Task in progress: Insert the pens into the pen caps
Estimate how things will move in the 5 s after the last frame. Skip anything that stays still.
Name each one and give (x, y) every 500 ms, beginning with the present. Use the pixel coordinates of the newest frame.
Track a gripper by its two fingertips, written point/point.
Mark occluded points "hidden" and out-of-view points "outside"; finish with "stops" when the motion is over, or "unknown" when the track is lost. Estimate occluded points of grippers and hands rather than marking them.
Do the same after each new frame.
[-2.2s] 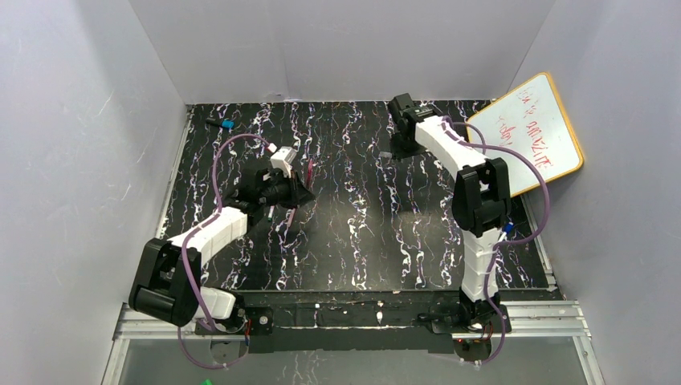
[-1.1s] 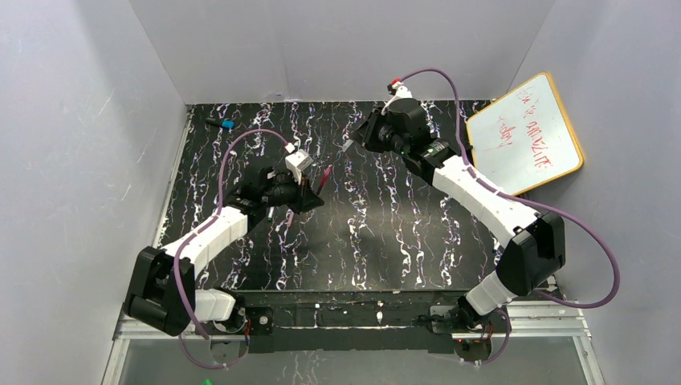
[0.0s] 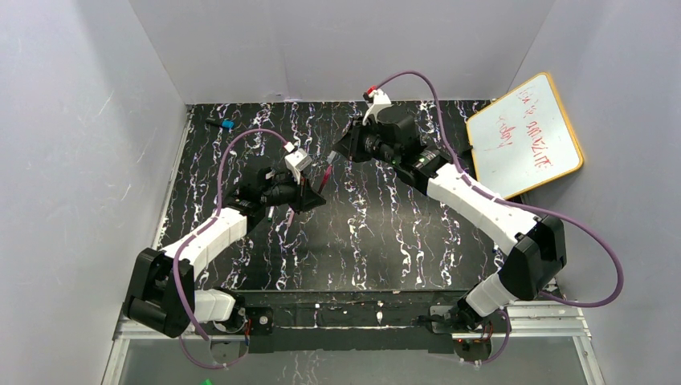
clear pen cap: (333, 155) (336, 156) (338, 157) (336, 162) (334, 169) (331, 174) (326, 179) (325, 173) (326, 167) (330, 174) (330, 175)
robot's left gripper: (325, 199)/(326, 200) (326, 202)/(327, 203) (326, 202)/(327, 203) (326, 202)/(327, 203) (325, 203)/(327, 205) (324, 209)/(325, 210) (319, 213)/(320, 214) (319, 202)/(321, 203) (324, 202)/(325, 204) (332, 205)/(332, 207) (332, 206)/(333, 208)
robot's right gripper: (334, 146)/(337, 145) (339, 149)/(342, 149) (341, 146)/(344, 145) (338, 155)/(341, 154) (335, 159)/(337, 158) (332, 166)/(335, 166) (327, 172)/(330, 171) (321, 188)/(339, 184) (331, 164)/(348, 161) (328, 167)/(340, 159) (325, 168)/(331, 163)

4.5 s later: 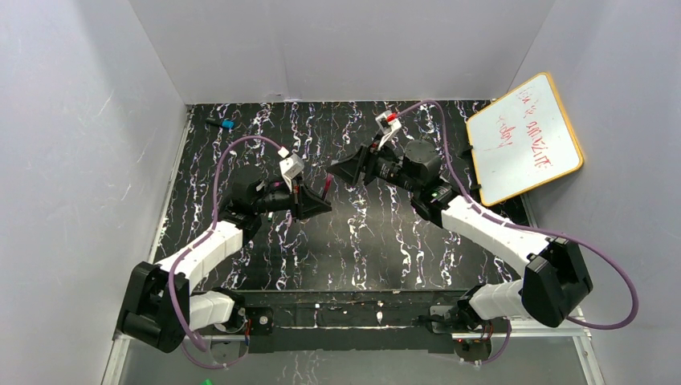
red pen: (325, 192) (326, 194) (326, 194) (326, 194) (326, 194) (326, 195) (327, 195) (327, 187) (330, 172) (331, 171) (327, 177)
clear pen cap: (330, 174) (330, 175) (330, 175) (330, 175) (330, 176) (330, 177) (330, 177) (331, 164) (335, 149) (335, 150) (331, 155)
robot's left gripper: (331, 205)/(332, 207) (332, 206)/(333, 208) (332, 207)/(333, 208) (332, 207)/(333, 209) (332, 209)/(333, 210) (333, 209)/(333, 211) (333, 208)/(334, 210) (335, 199)/(336, 200) (338, 189)/(338, 191) (337, 191)/(337, 192) (334, 197)/(334, 199)
robot's right gripper: (328, 166)/(340, 159) (325, 168)/(331, 162) (327, 167)/(329, 165) (328, 167)/(330, 166) (326, 171)/(328, 169) (327, 173)/(328, 171) (326, 171)/(327, 170) (325, 167)/(326, 165) (325, 172)/(326, 170) (324, 179)/(326, 175) (325, 183)/(330, 171)

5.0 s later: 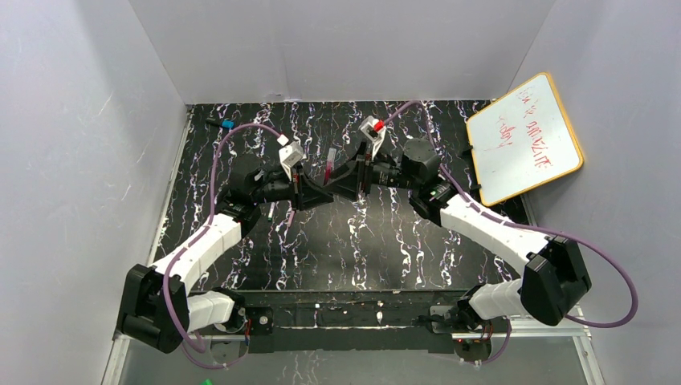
red pen: (327, 177) (327, 180) (326, 182) (326, 180) (327, 177) (329, 171) (331, 169) (332, 170) (334, 165) (335, 159) (332, 143)
clear pen cap: (331, 155) (331, 157) (329, 158) (327, 155) (329, 153) (332, 149) (335, 147) (338, 148) (340, 145) (340, 138) (337, 122)
robot's left gripper: (334, 196)/(334, 198) (333, 198)/(334, 200) (333, 199)/(334, 201) (333, 200)/(334, 201) (335, 196)/(335, 198) (337, 187)/(338, 189) (339, 188)/(339, 189) (339, 188)/(340, 190) (340, 185)/(340, 187) (342, 172)/(342, 174) (341, 157)/(341, 159)
robot's right gripper: (323, 185)/(329, 174) (326, 169)/(332, 159) (326, 162)/(329, 157) (328, 157)/(328, 157) (330, 155)/(330, 155) (334, 150)/(334, 150) (336, 151)/(336, 151) (339, 154)/(339, 154) (339, 153)/(339, 153) (335, 168)/(335, 168) (330, 210)/(333, 205)

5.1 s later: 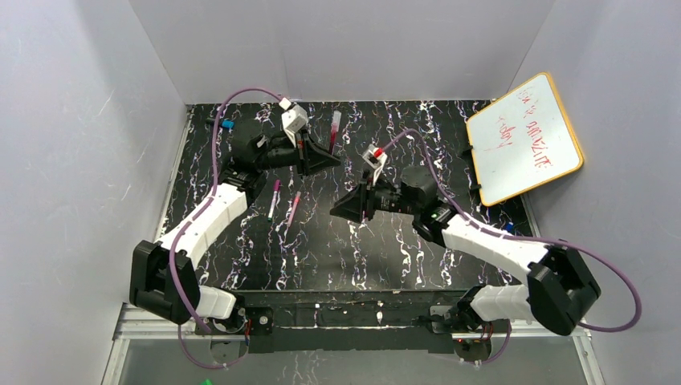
red pen: (332, 140) (331, 160) (331, 170) (331, 170) (331, 170) (334, 167) (338, 164) (332, 167) (326, 169) (321, 171) (317, 182)
clear pen cap: (336, 119) (336, 138) (336, 146) (336, 147) hidden hidden hidden hidden hidden hidden hidden
robot's left gripper: (341, 159)/(341, 161) (338, 181)/(338, 182) (340, 187)/(340, 189) (340, 187)/(340, 189) (340, 187)/(340, 189) (345, 179)/(345, 181) (343, 175)/(343, 177) (338, 175)/(338, 177) (333, 174)/(332, 176) stops
robot's right gripper: (330, 210)/(334, 203) (335, 173)/(350, 156) (325, 148)/(335, 129) (323, 149)/(329, 135) (322, 143)/(323, 143) (337, 138)/(337, 138) (337, 138)/(338, 137) (333, 143)/(334, 143) (329, 147)/(330, 147) (327, 148)/(328, 148) (317, 165)/(317, 164)

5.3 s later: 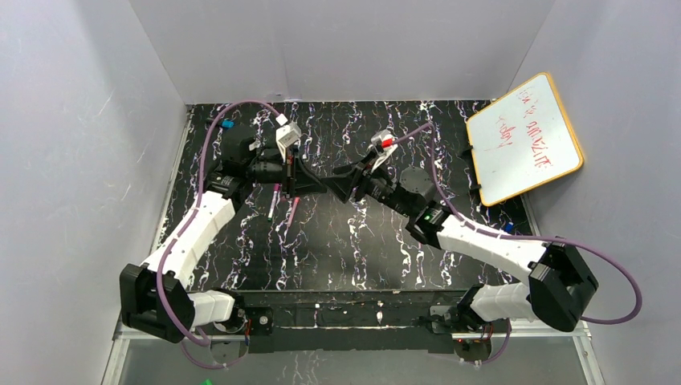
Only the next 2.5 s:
red pen: hidden (304, 191) hidden hidden (317, 214) (321, 216)
clear pen cap: hidden (320, 180) hidden hidden hidden (330, 200)
robot's left gripper: (327, 184)/(327, 186) (319, 183)/(321, 184) (299, 195)/(302, 195) (305, 201)/(308, 201) (315, 199)/(320, 199) (311, 192)/(330, 196)
robot's right gripper: (321, 180)/(331, 171) (354, 169)/(368, 158) (367, 182)/(381, 170) (373, 191)/(388, 179) (376, 194)/(392, 182) (373, 191)/(394, 180)

